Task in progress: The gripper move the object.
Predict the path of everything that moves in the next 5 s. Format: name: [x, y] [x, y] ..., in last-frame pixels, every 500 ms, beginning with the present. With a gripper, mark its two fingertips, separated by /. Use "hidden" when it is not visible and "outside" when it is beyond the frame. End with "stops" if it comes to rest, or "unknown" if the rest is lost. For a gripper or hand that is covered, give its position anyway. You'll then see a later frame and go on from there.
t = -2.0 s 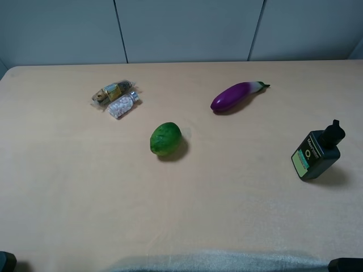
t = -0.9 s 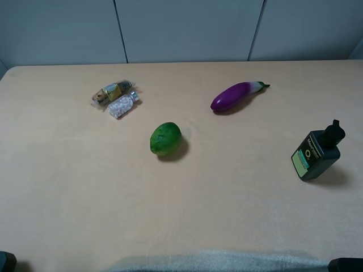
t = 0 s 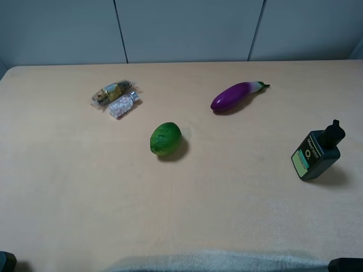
black gripper: outside outside outside outside [310, 112]/[362, 108] [305, 136]/[359, 132] [298, 148]/[349, 143] [292, 156]/[341, 151] [291, 161]/[337, 157] [298, 160]/[330, 156] [305, 160]/[325, 154]

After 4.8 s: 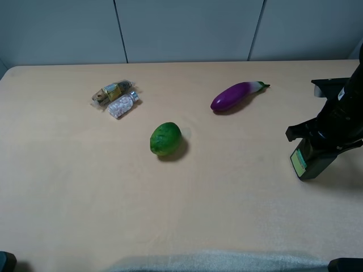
dark green pump bottle: [316, 151] [315, 151] [318, 103] [312, 43] [306, 41] [294, 59] [285, 68] [280, 76] [279, 80] stops
black gripper: [305, 160]/[325, 155] [305, 159]/[324, 154] [306, 113]/[328, 108] [300, 56]/[322, 50] [296, 52]/[314, 48] [286, 69]/[302, 65] [278, 78]/[293, 74] [272, 85]/[288, 82] [272, 90]/[287, 86] stops

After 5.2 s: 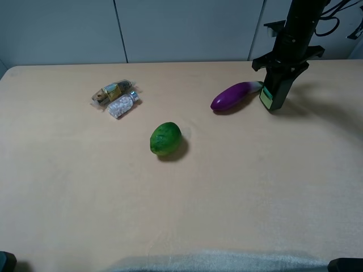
dark green pump bottle: [278, 82] [275, 85] [274, 88] stops
black gripper: [271, 92]/[286, 88] [265, 92]/[289, 87] [260, 92]/[294, 84] outside outside outside outside outside outside outside outside

